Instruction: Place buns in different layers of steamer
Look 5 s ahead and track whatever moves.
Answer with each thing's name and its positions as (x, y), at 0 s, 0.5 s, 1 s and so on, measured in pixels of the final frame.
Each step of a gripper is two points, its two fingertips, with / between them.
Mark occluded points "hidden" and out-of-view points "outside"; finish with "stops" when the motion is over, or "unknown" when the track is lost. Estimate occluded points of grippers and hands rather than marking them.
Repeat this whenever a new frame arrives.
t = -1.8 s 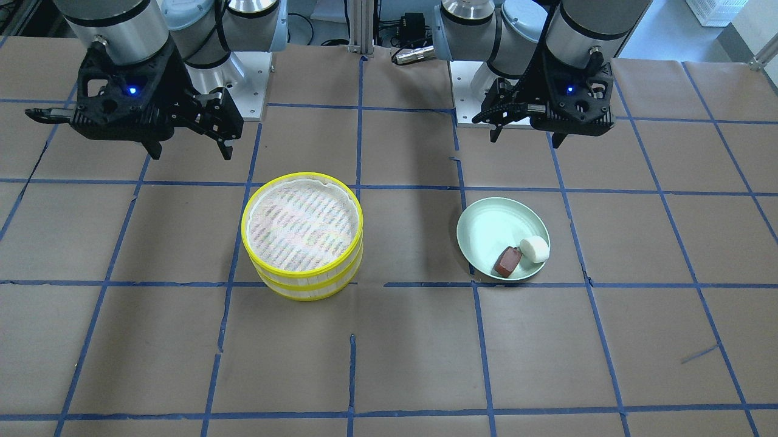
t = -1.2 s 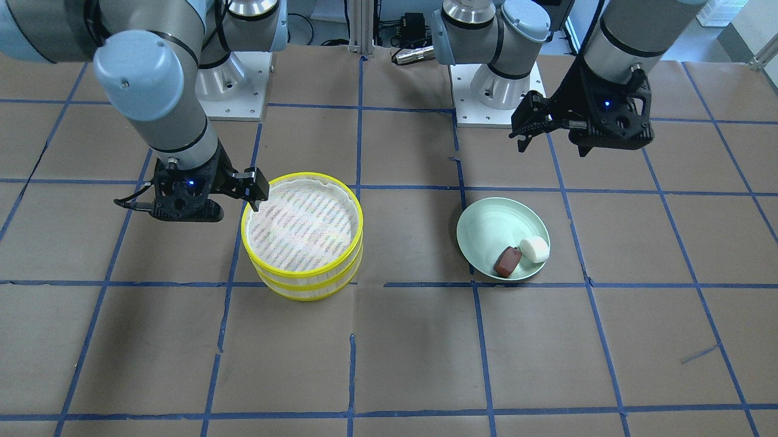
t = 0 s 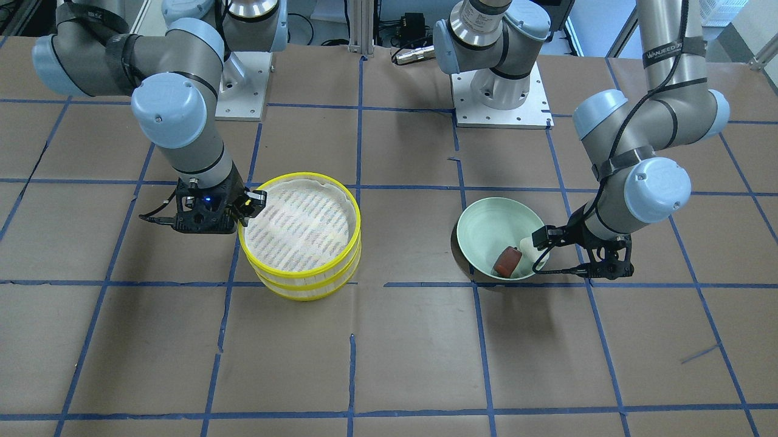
yellow-rimmed steamer layer: (300, 228) (283, 227) (246, 232) (196, 235) (171, 235) (148, 234) (146, 234) (146, 234) (147, 234) (187, 231) (253, 226)
white bun: (534, 249) (534, 249) (534, 249) (534, 249) (538, 251) (535, 252) (376, 237) (340, 244) (311, 251) (301, 256) hidden
robot's left gripper: (582, 242)/(541, 244) (575, 251)/(534, 255) (567, 249)/(527, 253) (553, 248)/(526, 251) (545, 251)/(540, 251) (510, 239)/(506, 239) (379, 229)/(375, 230) (329, 242)/(316, 246) (345, 231)/(304, 241) (457, 256)/(409, 254) (541, 261)/(495, 262)
robot's right gripper: (246, 221)/(236, 221) (238, 220)/(234, 220) (182, 222)/(178, 222) (104, 224)/(99, 224) (88, 224)/(84, 223) (87, 224)/(82, 223) (85, 223)/(81, 223) (83, 223)/(79, 222) (83, 222)/(79, 222) (126, 228)/(121, 228) (205, 226)/(200, 226)

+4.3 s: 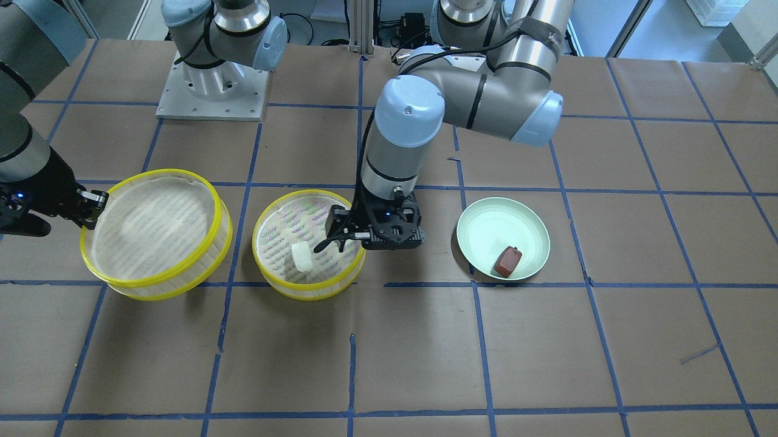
yellow-rimmed steamer layer: (156, 233) (222, 228) (288, 223) (303, 223) stops
brown bun: (507, 260) (507, 260) (507, 260) (506, 261) (505, 262) (504, 263) (496, 258) (488, 251) (469, 248) (449, 246) (423, 243)
robot's left gripper: (389, 246)/(342, 249) (525, 264)/(477, 263) (539, 255)/(496, 257) (532, 252)/(491, 254) (527, 255)/(488, 257) (521, 256)/(489, 257) (515, 266)/(510, 266) (503, 245)/(498, 246) (459, 240)/(454, 241) (453, 240)/(448, 241) (418, 232)/(414, 233)
robot's right gripper: (95, 224)/(90, 224) (169, 227)/(164, 227) (233, 225)/(228, 226) (246, 225)/(242, 226) (245, 230)/(241, 230) (246, 231)/(242, 232) (248, 231)/(244, 231) (250, 231)/(245, 231) (249, 230)/(245, 231) (256, 227)/(217, 231) (257, 190)/(195, 195)

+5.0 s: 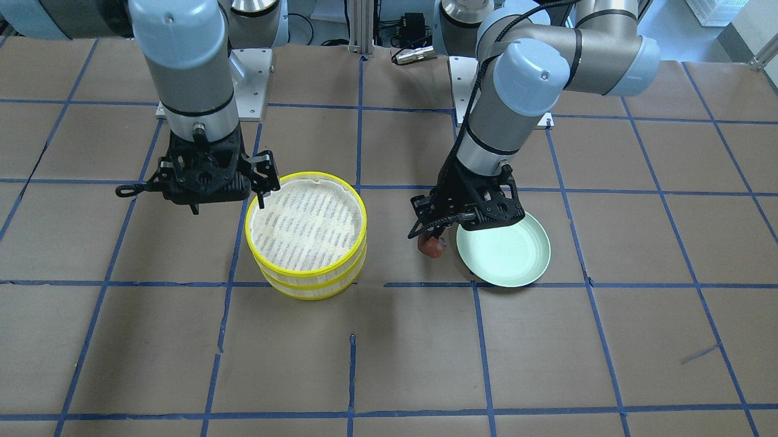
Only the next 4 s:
brown bun: (430, 244) (352, 234) (330, 240) (315, 249) stops
robot's left gripper: (424, 233)/(420, 234) (360, 224)/(355, 225) (327, 232)/(316, 235) (351, 219)/(306, 226) (437, 221)/(388, 218) (523, 187)/(474, 189) (559, 151)/(507, 157) (558, 147)/(506, 153) (565, 143)/(511, 146)
robot's right gripper: (258, 195)/(197, 200) (227, 163)/(159, 166) (218, 155)/(149, 156) stops

